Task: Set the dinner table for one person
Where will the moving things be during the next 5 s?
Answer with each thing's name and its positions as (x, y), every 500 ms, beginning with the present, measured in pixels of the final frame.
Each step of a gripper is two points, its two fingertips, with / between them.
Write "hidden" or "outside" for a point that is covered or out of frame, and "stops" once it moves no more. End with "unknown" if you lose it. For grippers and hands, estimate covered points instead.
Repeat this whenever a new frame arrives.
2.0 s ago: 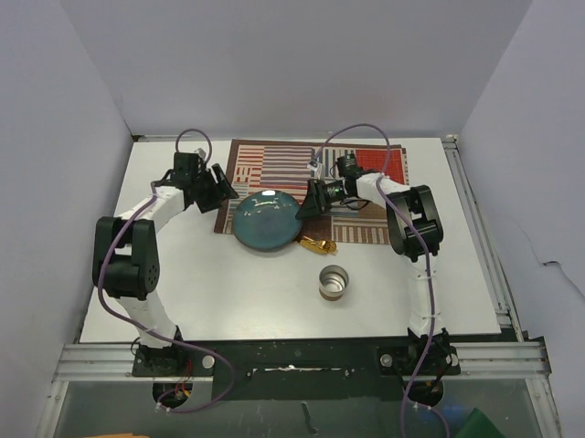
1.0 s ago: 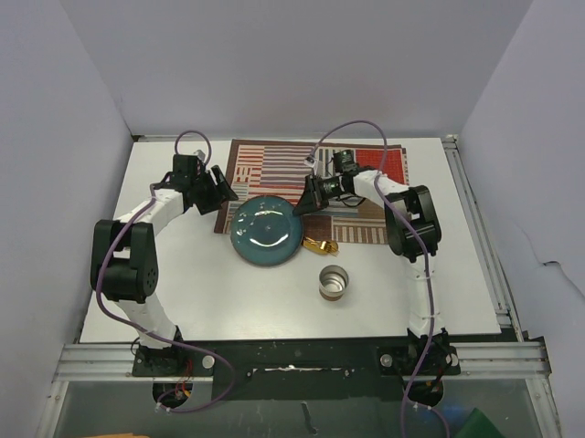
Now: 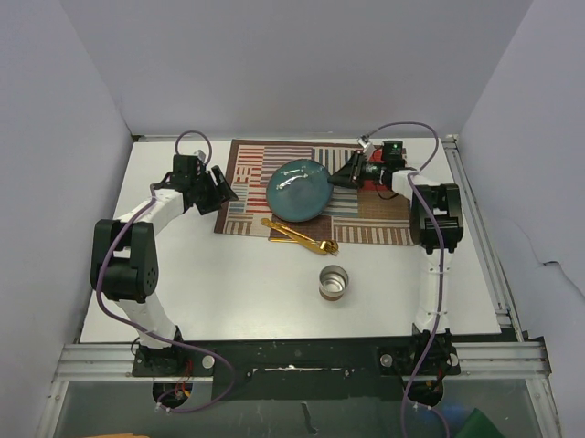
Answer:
teal plate: (300, 191) (312, 193) (314, 193) (314, 193) (314, 193) (314, 193) (314, 192) (311, 197) (308, 202) stops
striped patchwork placemat: (316, 193) (316, 193) (316, 193) (316, 193) (316, 193) (316, 193) (316, 192) (313, 196) (309, 200) stops
gold knife: (294, 236) (294, 236) (294, 236) (294, 236) (294, 236) (294, 236) (293, 235) (294, 243) (294, 250) stops
gold fork: (307, 239) (307, 239) (307, 239) (307, 239) (307, 239) (307, 239) (307, 239) (308, 245) (308, 250) stops
gold spoon: (304, 243) (304, 243) (304, 243) (304, 243) (304, 243) (304, 243) (304, 243) (305, 249) (306, 256) stops
robot's left gripper: (220, 206)/(236, 198) (221, 206)/(237, 198) (222, 207)/(237, 198) (230, 212)/(249, 205) (237, 208)/(254, 201) (240, 197)/(257, 191) (239, 197)/(256, 191) (236, 208)/(252, 201) (231, 224)/(248, 215) stops
robot's right gripper: (329, 180)/(330, 181) (342, 191)/(344, 192) (344, 187)/(345, 189) (348, 184)/(353, 189) (354, 194)/(355, 195) (357, 203)/(359, 204) (356, 203)/(357, 204) (355, 204)/(356, 205) (351, 211)/(352, 212) (339, 225)/(341, 226) (334, 232)/(335, 232)

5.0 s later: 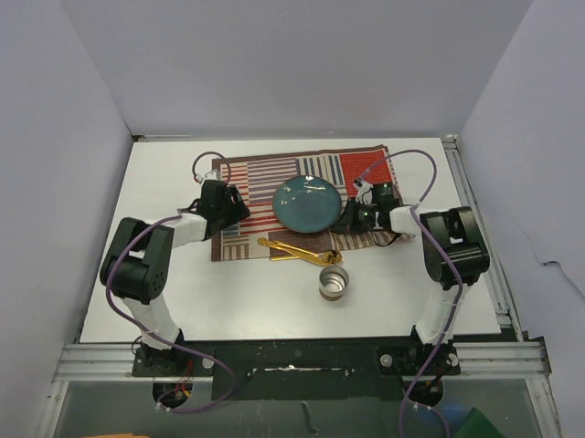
teal plate: (307, 203) (304, 204) (303, 204) (303, 204) (292, 205) (287, 206) stops
striped patchwork placemat: (308, 202) (304, 203) (303, 203) (303, 203) (294, 203) (292, 205) (292, 206) (292, 206) (292, 206) (291, 205) (289, 203)
gold knife: (293, 252) (293, 254) (293, 254) (293, 254) (278, 253) (268, 253) (265, 252) (264, 252) (264, 252) (267, 252) (273, 254)
gold fork: (308, 252) (308, 254) (308, 254) (308, 254) (303, 256) (299, 259) stops
gold spoon: (306, 257) (308, 259) (308, 259) (308, 259) (303, 262) (298, 264) stops
robot's left gripper: (231, 222)/(248, 214) (231, 228)/(248, 221) (229, 235)/(248, 228) (230, 235)/(249, 228) (231, 233)/(249, 226) (231, 234)/(249, 228) (225, 223)/(246, 217) (219, 231)/(240, 224) stops
robot's right gripper: (332, 232)/(334, 233) (333, 228)/(335, 228) (371, 199)/(374, 199) (375, 214)/(377, 214) (361, 226)/(363, 226) (358, 229)/(360, 230) (357, 241)/(363, 241) (370, 242)/(372, 242) (371, 240)/(373, 240) (371, 239)/(374, 239) (374, 212)/(377, 213)

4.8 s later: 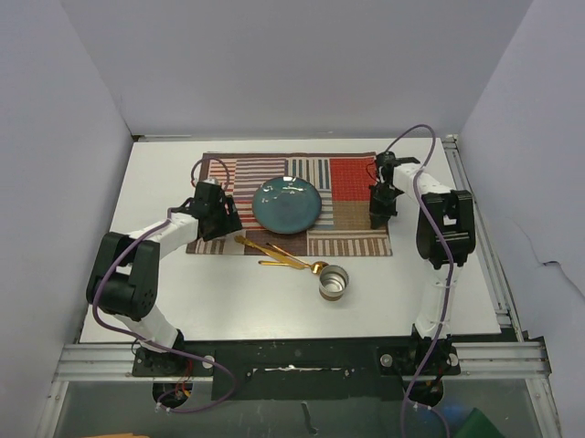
robot's left gripper: (220, 234)/(240, 227) (220, 234)/(240, 227) (220, 233)/(240, 226) (220, 229)/(240, 222) (220, 229)/(240, 222) (221, 228)/(241, 221) (220, 229)/(242, 222) (225, 221)/(248, 214) (224, 227)/(247, 221) stops
robot's right gripper: (373, 227)/(375, 227) (374, 211)/(377, 211) (377, 216)/(379, 217) (378, 225)/(380, 226) (377, 227)/(379, 228) (376, 229)/(378, 229) (374, 236)/(378, 236) (363, 217)/(385, 217) (340, 266)/(366, 263) (335, 293)/(360, 290) (329, 289)/(357, 286)

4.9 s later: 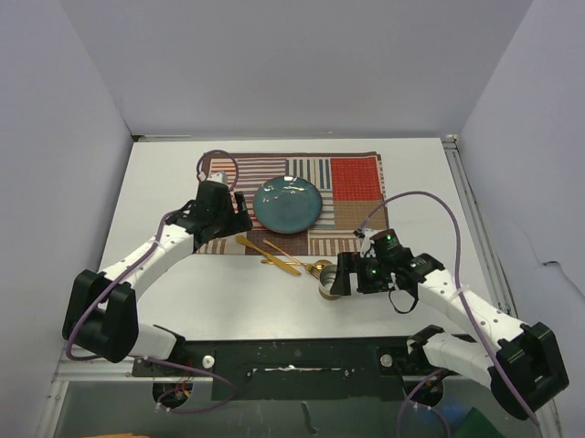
metal cup: (334, 282) (330, 278) (327, 272) (327, 251) (341, 199) (344, 174) (358, 157) (352, 152) (347, 150) (345, 155) (344, 162)
robot's left gripper: (227, 229)/(251, 223) (228, 232)/(252, 226) (229, 233)/(254, 228) (231, 233)/(255, 227) (233, 231)/(257, 226) (236, 240)/(259, 235) (237, 244)/(260, 239) (238, 248)/(261, 243) stops
robot's right gripper: (331, 292)/(358, 289) (330, 278)/(353, 274) (336, 271)/(339, 271) (335, 243)/(338, 242) (350, 198)/(354, 198) (352, 173)/(355, 172) (367, 156)/(370, 155) (360, 154)/(363, 154) (356, 151)/(359, 151) (355, 156)/(357, 156) (355, 163)/(357, 164)

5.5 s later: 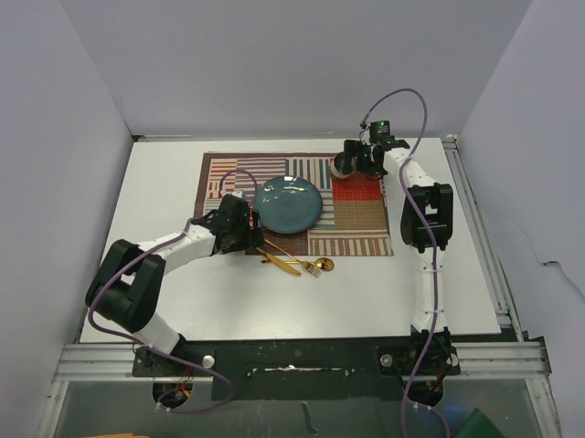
gold knife: (269, 255) (269, 255) (269, 255) (269, 255) (269, 255) (269, 255) (269, 255) (268, 256) (266, 257) (265, 262) (264, 270)
robot's left gripper: (241, 247)/(264, 242) (241, 247)/(264, 242) (241, 247)/(264, 242) (235, 242)/(259, 239) (226, 227)/(242, 224) (222, 221)/(228, 220) (224, 228)/(229, 226) (224, 229)/(229, 228) (224, 230)/(229, 229) (224, 227)/(228, 226) (223, 224)/(227, 223)
robot's right gripper: (344, 172)/(370, 173) (344, 173)/(370, 174) (346, 143)/(375, 141) (324, 168)/(358, 160) (341, 218)/(344, 217) (333, 232)/(340, 230) (305, 265)/(315, 258) (284, 275)/(293, 265) (275, 274)/(284, 263) (276, 281)/(277, 279) (281, 294)/(283, 291)

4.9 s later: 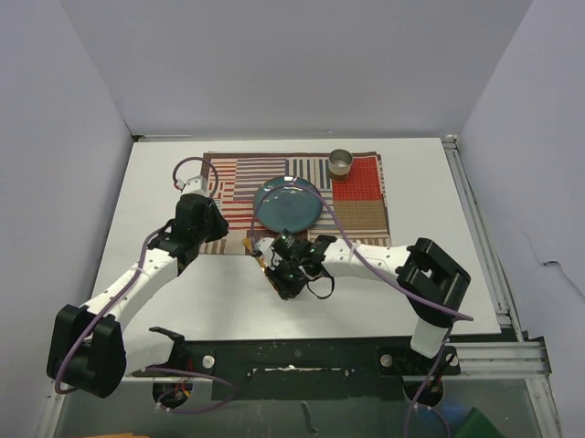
gold spoon: hidden (298, 261) (298, 261) hidden (303, 260) (308, 260) (308, 260) (309, 263) (310, 270) stops
robot's left gripper: (223, 224)/(227, 223) (215, 228)/(228, 224) (209, 227)/(223, 222) (218, 228)/(225, 226) (225, 234)/(237, 230) (225, 235)/(237, 231) (227, 234)/(239, 231) (227, 234)/(239, 231) (228, 233)/(240, 229) (238, 231)/(252, 226) (262, 244)/(275, 238)
robot's right gripper: (283, 296)/(284, 294) (271, 297)/(281, 283) (257, 278)/(258, 276) (276, 287)/(281, 281) (294, 276)/(309, 263) (293, 273)/(307, 259) (305, 261)/(323, 248) (309, 268)/(321, 259) (312, 275)/(318, 270) (305, 278)/(311, 273) (304, 275)/(310, 270)

